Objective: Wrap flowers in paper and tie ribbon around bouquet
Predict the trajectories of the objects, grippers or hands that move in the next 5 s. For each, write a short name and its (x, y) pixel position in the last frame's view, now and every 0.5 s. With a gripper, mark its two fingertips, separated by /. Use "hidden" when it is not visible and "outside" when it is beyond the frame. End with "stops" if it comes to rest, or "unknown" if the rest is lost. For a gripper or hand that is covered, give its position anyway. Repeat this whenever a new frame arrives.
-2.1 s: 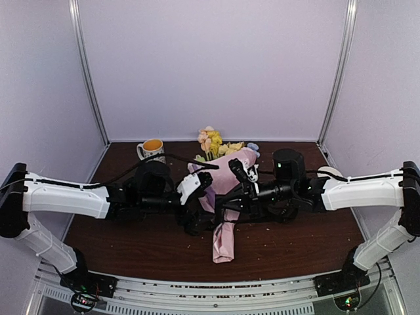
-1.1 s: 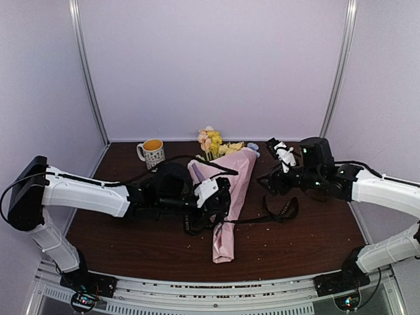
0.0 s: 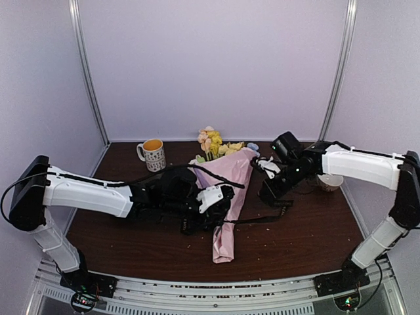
black printed ribbon: (238, 219) (226, 215) (223, 223) (224, 226) (224, 226) (223, 225) (223, 225) (222, 223) (221, 221) (224, 222) (228, 227)
robot's left gripper: (223, 214)/(223, 214) (224, 217)/(224, 217) (224, 219)/(224, 219) (224, 217)/(224, 217) (222, 216)/(224, 222) (198, 204)/(204, 216) (201, 218)/(205, 223) (198, 223)/(198, 223) (225, 233)/(225, 233) (259, 232)/(259, 232) (278, 235)/(271, 254)
robot's right gripper: (260, 197)/(260, 197) (193, 164)/(196, 163) (222, 182)/(234, 163) (229, 217)/(228, 196) (224, 209)/(224, 209) (227, 207)/(227, 206) (228, 206)/(228, 206) (229, 203)/(229, 202) (226, 191)/(226, 191) (228, 186)/(228, 186) (230, 188)/(230, 188)

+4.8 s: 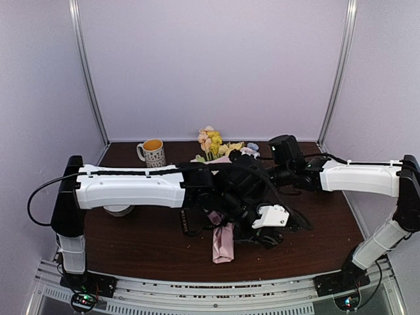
pink-wrapped flower bouquet: (224, 188) (224, 188) (224, 188) (224, 188) (224, 188) (224, 188) (224, 188) (224, 188) (229, 186) (228, 196) (228, 196)
black printed ribbon: (227, 225) (230, 229) (232, 232) (231, 233) (230, 233) (230, 233) (230, 233) (230, 233) (236, 228) (233, 234) (233, 234)
robot's left gripper: (277, 241)/(277, 243) (266, 221)/(258, 254) (210, 174)/(224, 202) (218, 196)/(225, 209) (222, 205)/(222, 205) (222, 207)/(222, 207) (222, 207)/(222, 207) (221, 209)/(221, 209) (221, 211)/(221, 211) stops
robot's right gripper: (229, 188)/(229, 188) (230, 189)/(230, 189) (229, 189)/(229, 189) (219, 191)/(219, 190) (231, 192)/(237, 186) (240, 220)/(248, 217) (239, 224)/(246, 221) (241, 224)/(245, 222) (240, 211)/(240, 211) (235, 222)/(236, 221) (243, 217)/(249, 213)

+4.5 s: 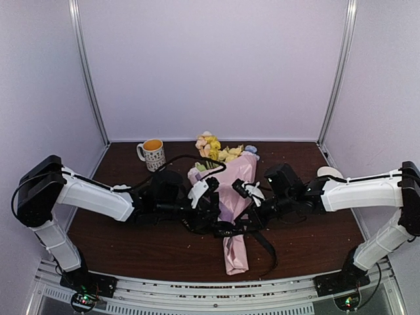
robot's left gripper: (219, 212)/(219, 212) (218, 212)/(218, 212) (218, 213)/(218, 213) (218, 213)/(218, 213) (218, 214)/(218, 214) (218, 214)/(218, 214) (218, 214)/(218, 214) (218, 214)/(218, 214) (217, 214)/(217, 214) (208, 220)/(208, 220) (204, 227)/(204, 227)
robot's right gripper: (235, 222)/(236, 221) (243, 217)/(249, 213) (233, 214)/(237, 208) (237, 229)/(239, 226) (233, 234)/(235, 228) (229, 238)/(231, 231) (230, 233)/(230, 233) (232, 219)/(232, 218) (237, 210)/(237, 210) (256, 218)/(256, 218) (272, 233)/(272, 233)

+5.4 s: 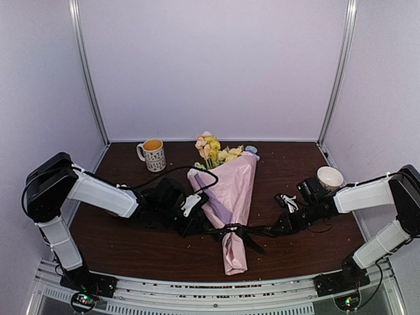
black printed ribbon: (233, 233) (233, 233) (230, 234) (228, 235) (220, 242) (218, 241) (218, 238) (219, 235) stops
robot's left gripper: (203, 230)/(203, 230) (205, 231)/(205, 231) (205, 232)/(205, 232) (205, 232)/(205, 232) (205, 232)/(205, 232) (205, 231)/(205, 231) (206, 229)/(206, 229) (208, 223)/(208, 223) (206, 203)/(206, 203) (205, 207)/(205, 207) (205, 208)/(205, 208)
robot's right gripper: (271, 231)/(274, 231) (254, 227)/(260, 222) (241, 236)/(242, 235) (233, 237)/(233, 237) (219, 259)/(224, 241) (254, 210)/(270, 197) (246, 218)/(260, 216) (251, 227)/(252, 227) (257, 243)/(257, 243) (260, 249)/(260, 249) (262, 252)/(262, 252)

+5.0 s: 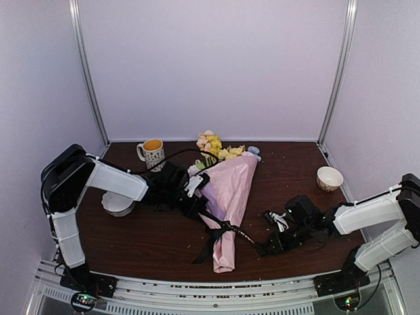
robot's left gripper: (205, 208)/(205, 208) (215, 207)/(215, 207) (224, 203)/(224, 203) (229, 198)/(229, 198) (192, 175)/(209, 189) (178, 184)/(186, 193) (194, 250)/(199, 270) (199, 255)/(199, 255) (181, 254)/(181, 254) (172, 260)/(172, 260) (193, 218)/(203, 231)
robot's right gripper: (262, 252)/(262, 252) (257, 241)/(271, 236) (247, 209)/(263, 197) (228, 215)/(237, 203) (232, 212)/(246, 199) (264, 170)/(285, 161) (256, 206)/(276, 197) (255, 213)/(274, 205) (241, 237)/(256, 225) (240, 244)/(252, 232) (243, 237)/(247, 234)

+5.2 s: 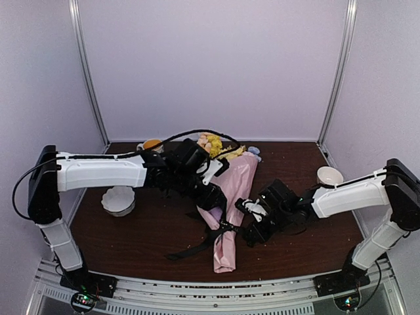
robot's left gripper: (212, 195)/(223, 204) (219, 204)/(230, 213) (222, 210)/(223, 211) (219, 209)/(219, 209) (219, 202)/(225, 207) (211, 181)/(223, 188) (209, 182)/(221, 189) (217, 190)/(217, 190) (226, 179)/(226, 179) (191, 200)/(191, 200) (171, 211)/(171, 211)
robot's right gripper: (244, 238)/(245, 236) (242, 239)/(243, 238) (241, 240)/(242, 239) (246, 246)/(246, 246) (248, 252)/(248, 252) (247, 251)/(247, 251) (246, 250)/(246, 250) (246, 250)/(246, 250) (246, 251)/(246, 251) (245, 252)/(245, 252) (248, 255)/(248, 255)

